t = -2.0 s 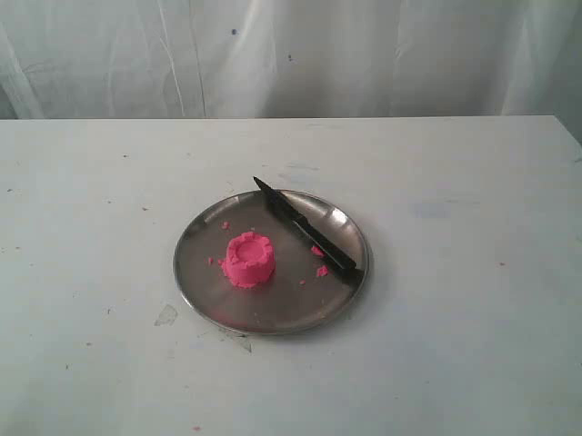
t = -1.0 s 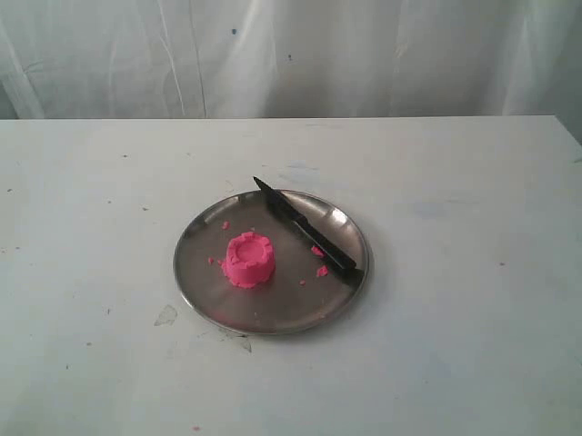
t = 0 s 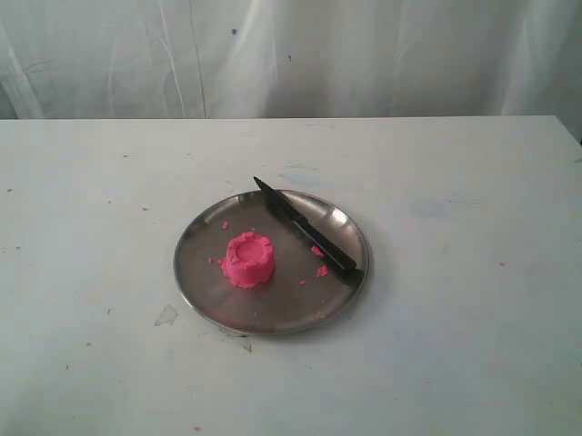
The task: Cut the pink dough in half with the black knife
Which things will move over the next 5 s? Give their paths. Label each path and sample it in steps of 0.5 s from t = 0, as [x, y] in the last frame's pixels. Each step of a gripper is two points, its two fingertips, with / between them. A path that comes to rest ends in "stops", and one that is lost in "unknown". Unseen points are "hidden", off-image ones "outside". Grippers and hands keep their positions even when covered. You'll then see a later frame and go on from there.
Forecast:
black knife: [307, 226] [307, 226] [307, 226] [307, 226] [307, 226] [307, 226] [307, 226] [314, 234] [330, 279] [328, 283] [328, 283]
robot's right gripper: outside outside [565, 84]/[565, 84] [360, 215]/[360, 215] [313, 237]/[339, 218] [308, 243]/[331, 225] [312, 259]/[335, 241] [329, 241]/[343, 232] [343, 310]/[358, 301] [341, 311]/[359, 299] [343, 292]/[364, 277]

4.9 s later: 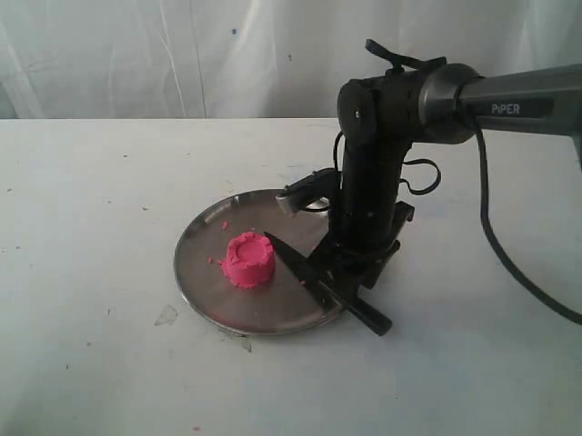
black knife: [328, 283] [328, 283] [328, 283] [328, 283] [328, 283] [328, 283] [328, 283] [326, 283] [326, 283] [323, 268] [377, 206]
robot's right gripper: [344, 303]/[364, 289] [335, 270]/[356, 250] [369, 290]/[384, 260] [359, 293]/[380, 242] [304, 331]/[325, 275] [354, 349]/[374, 299] [367, 337]/[386, 289] [354, 334]/[371, 288] [372, 319]/[390, 279] [381, 289]/[387, 274] [416, 218]/[430, 209]

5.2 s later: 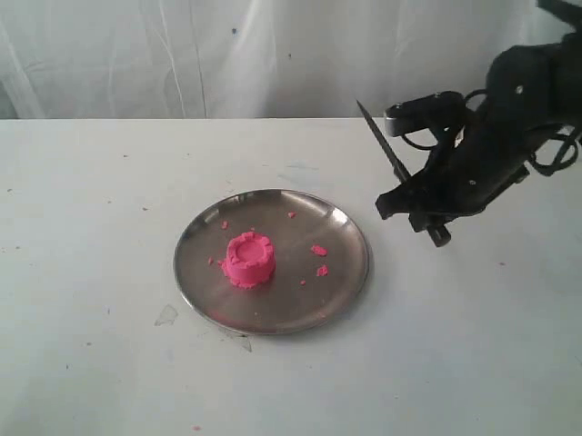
black knife: [404, 176] [344, 213] [311, 216] [317, 217] [365, 238] [396, 229] [360, 221] [315, 230] [285, 242] [283, 237] [283, 247]
robot's left gripper: outside outside outside outside [29, 167]/[33, 169] [74, 248]/[77, 249] [139, 278]/[142, 279] [190, 223]/[192, 225] [198, 207]/[200, 208] [215, 201]/[218, 202] [216, 215]/[219, 216]
robot's right gripper: [413, 228]/[427, 224] [366, 269]/[375, 267] [330, 275]/[341, 273] [325, 269]/[336, 267] [387, 307]/[401, 300] [438, 277]/[450, 264] [412, 255]/[425, 243] [336, 293]/[343, 280] [334, 275]/[338, 262] [331, 273]/[336, 262] [331, 278]/[336, 267]

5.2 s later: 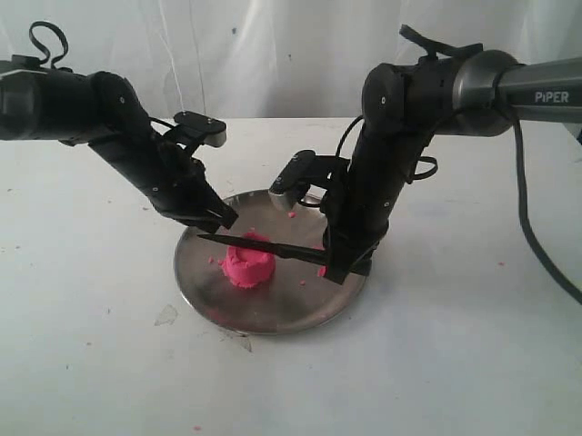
pink dough: [249, 260] [249, 259] [252, 255] [253, 254] [253, 254] [253, 254] [253, 254] [253, 254] [253, 254] [252, 246] [252, 244]
robot's left gripper: [217, 226]/[219, 227] [217, 228]/[219, 229] [217, 229]/[219, 230] [222, 222]/[224, 222] [223, 224]/[225, 225] [223, 222]/[225, 222] [223, 232]/[226, 233] [224, 233]/[226, 234] [223, 238]/[226, 238] [222, 246]/[224, 247] [222, 246]/[224, 247]
robot's right gripper: [331, 278]/[336, 267] [332, 277]/[336, 266] [337, 270]/[341, 259] [333, 270]/[338, 259] [333, 271]/[338, 260] [328, 272]/[333, 261] [326, 271]/[331, 261] [326, 285]/[332, 274] [326, 286]/[331, 276] [320, 279]/[326, 269] [320, 282]/[326, 272]

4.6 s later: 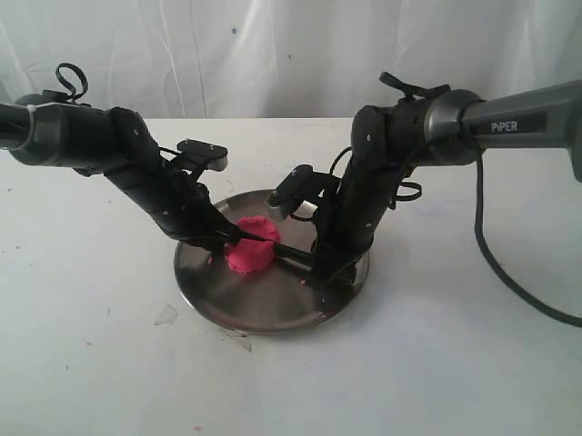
black knife: [284, 252] [284, 252] [284, 252] [284, 252] [284, 253] [284, 253] [284, 253] [284, 253] [281, 260] [276, 268] [281, 251]
robot's left gripper: [222, 246]/[224, 247] [222, 246]/[224, 247] [223, 228]/[225, 229] [223, 226]/[225, 227] [224, 230]/[226, 230] [224, 225]/[226, 225] [180, 181]/[182, 182] [64, 260]/[68, 261] [74, 258]/[78, 259] [77, 254]/[80, 255] [77, 253]/[81, 254]
robot's right gripper: [320, 281]/[326, 271] [320, 282]/[326, 272] [320, 283]/[327, 273] [321, 284]/[327, 274] [320, 284]/[327, 275] [321, 285]/[327, 275] [321, 285]/[327, 275] [321, 287]/[328, 277] [320, 294]/[326, 285] [317, 301]/[322, 291] [321, 278]/[327, 268]

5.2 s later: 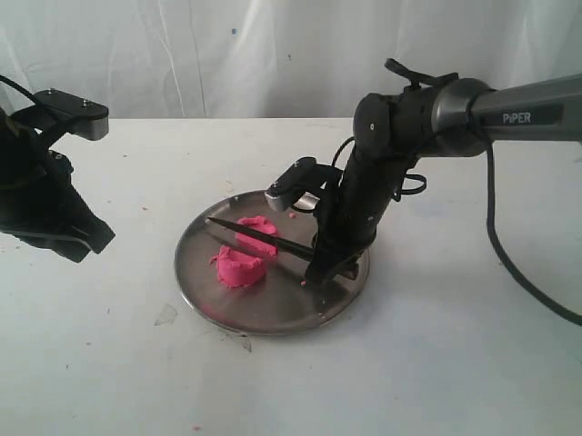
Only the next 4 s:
black knife: [284, 244] [290, 237] [298, 205] [317, 185] [324, 227] [330, 241] [332, 248] [332, 251] [332, 255]
robot's right gripper: [321, 277]/[328, 268] [326, 270]/[333, 261] [316, 238]/[324, 229] [343, 248]/[354, 242] [333, 264]/[345, 259] [342, 279]/[354, 274] [351, 292]/[363, 286] [344, 299]/[368, 287] [349, 296]/[366, 289]

